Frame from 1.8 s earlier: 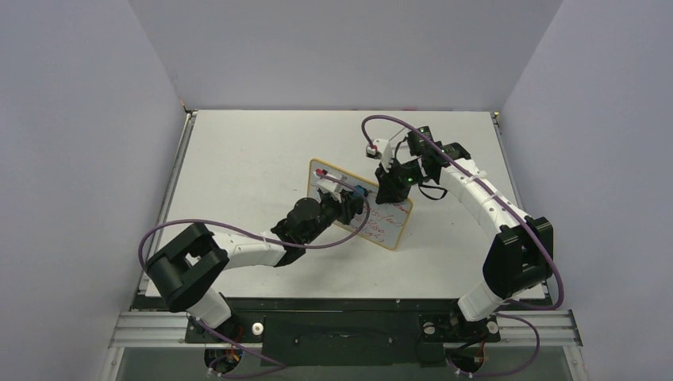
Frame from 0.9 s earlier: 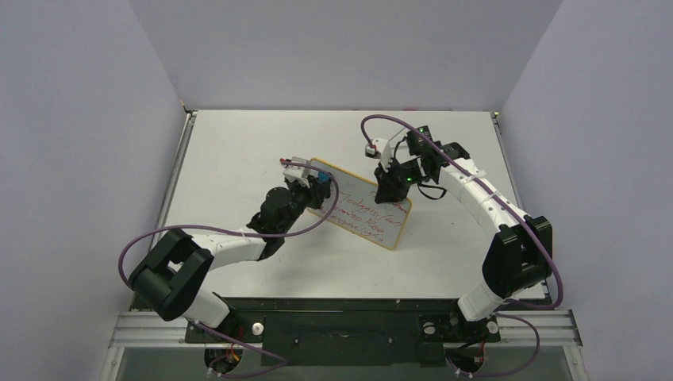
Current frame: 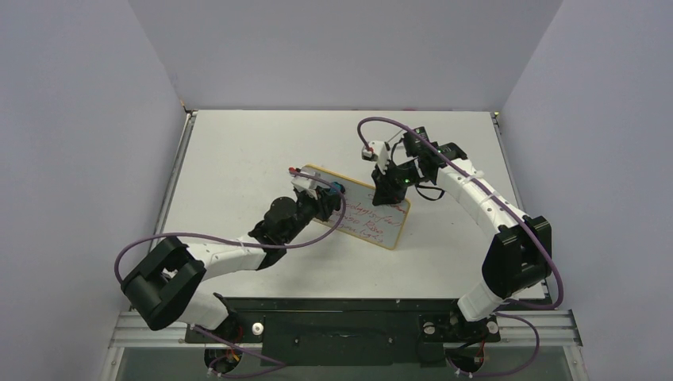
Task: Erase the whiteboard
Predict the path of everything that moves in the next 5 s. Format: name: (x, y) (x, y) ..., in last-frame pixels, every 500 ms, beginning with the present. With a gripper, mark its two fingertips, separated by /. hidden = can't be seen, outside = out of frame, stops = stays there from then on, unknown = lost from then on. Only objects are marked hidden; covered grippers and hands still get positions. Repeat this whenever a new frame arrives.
blue eraser: (336, 188) (350, 190) (326, 183) (302, 175) (306, 178) (323, 183) (334, 186) (314, 179) (311, 179) (308, 186) (315, 224)
robot's left gripper: (335, 190)/(339, 192) (349, 193)/(353, 195) (353, 197)/(357, 200) (301, 176)/(306, 177) (304, 179)/(309, 180) (333, 191)/(338, 193) (329, 184)/(334, 186) (317, 183)/(322, 184) (309, 179)/(314, 183) (305, 179)/(310, 183) (314, 231)/(319, 233)

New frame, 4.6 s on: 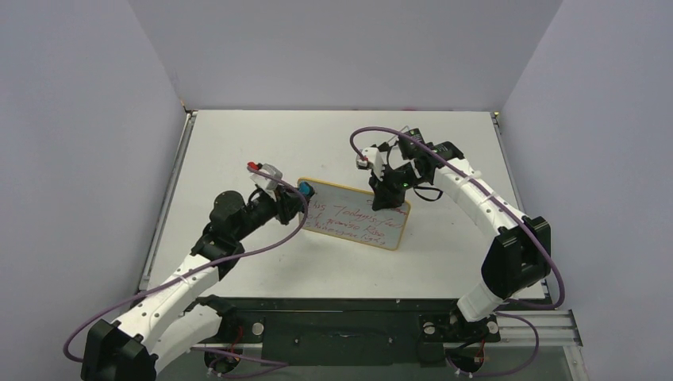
blue eraser: (306, 189) (318, 237) (304, 225) (292, 213) (305, 197) (307, 188) (305, 181) (313, 181) (310, 186) (313, 187) (319, 186)
robot's left gripper: (305, 191)/(309, 194) (315, 240)/(320, 242) (292, 219)/(297, 220) (287, 212)/(292, 212) (305, 198)/(310, 199) (307, 184)/(312, 185) (304, 182)/(309, 183) (313, 183)/(318, 184) (307, 186)/(312, 187) (314, 188)/(319, 189) (320, 186)/(324, 188)

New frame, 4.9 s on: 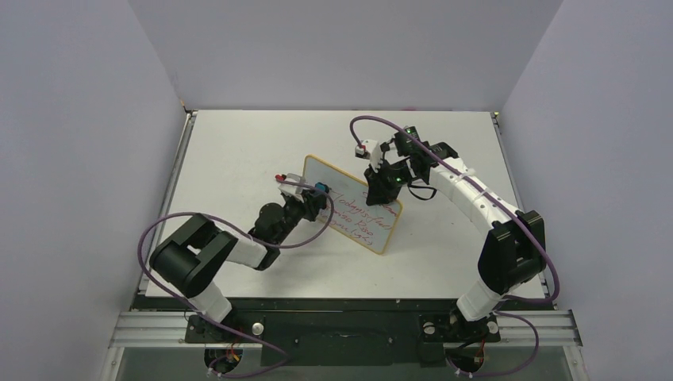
blue eraser: (321, 188) (306, 173) (315, 184) (318, 185) (310, 188) (310, 186) (310, 188) (302, 183) (311, 184) (319, 186) (312, 180)
robot's left gripper: (320, 190)/(324, 192) (305, 174)/(310, 176) (316, 186)/(321, 187) (323, 189)/(327, 191) (308, 190)/(312, 191) (307, 188)/(311, 188) (314, 194)/(318, 195) (301, 185)/(305, 186) (315, 190)/(319, 191) (324, 191)/(328, 192) (314, 184)/(318, 185)

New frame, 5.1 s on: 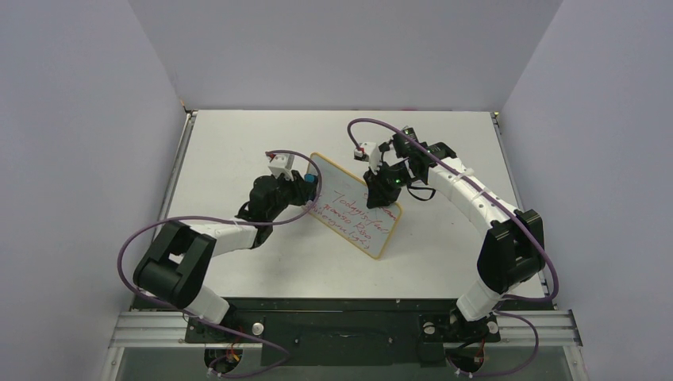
blue eraser: (310, 179) (313, 181) (323, 193) (321, 188) (321, 184) (322, 182) (328, 181) (324, 178) (331, 183) (328, 185) (322, 192)
robot's left gripper: (309, 183)/(313, 183) (314, 185)/(319, 186) (323, 198)/(327, 199) (321, 197)/(325, 198) (316, 172)/(320, 173) (317, 184)/(321, 185) (332, 187)/(337, 189) (318, 178)/(322, 179) (337, 190)/(341, 193) (322, 182)/(327, 184) (333, 203)/(337, 205)

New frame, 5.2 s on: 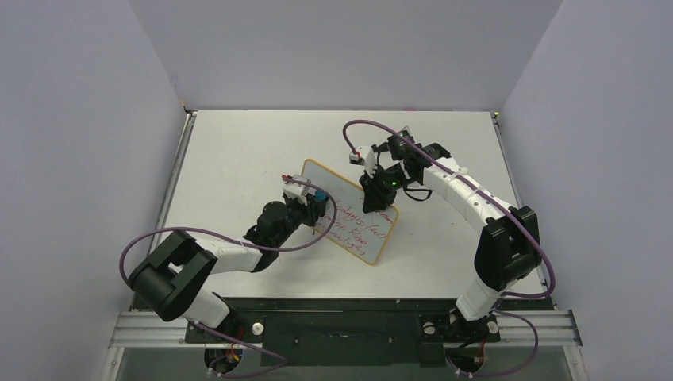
blue eraser: (321, 196) (325, 200) (316, 193) (330, 200) (334, 202) (336, 204) (331, 204) (323, 210) (327, 215) (328, 209) (329, 199)
robot's left gripper: (319, 197)/(324, 199) (324, 201)/(329, 203) (318, 196)/(323, 198) (331, 202)/(336, 204) (333, 202)/(338, 205) (337, 205)/(342, 209) (323, 202)/(327, 204) (322, 211)/(327, 213) (321, 212)/(326, 215) (313, 208)/(318, 210) (315, 194)/(320, 197)

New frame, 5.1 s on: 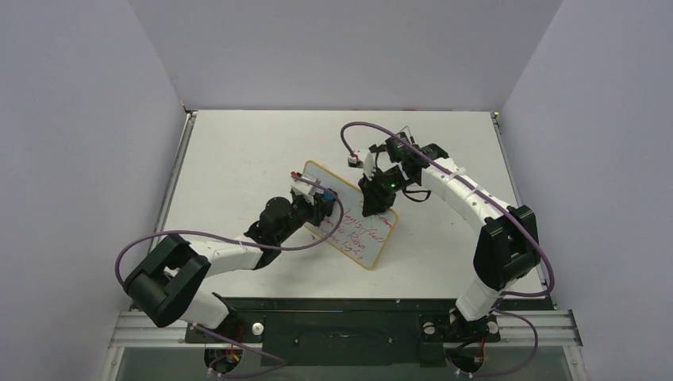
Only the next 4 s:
blue eraser: (329, 196) (321, 182) (317, 185) (333, 187) (328, 204) (333, 220) (329, 220) (338, 220) (339, 211)
robot's left gripper: (328, 197)/(333, 200) (320, 184)/(325, 186) (317, 186)/(322, 188) (347, 193)/(351, 196) (317, 201)/(322, 203) (334, 221)/(339, 224) (322, 216)/(327, 219) (335, 225)/(340, 228) (334, 205)/(339, 208)

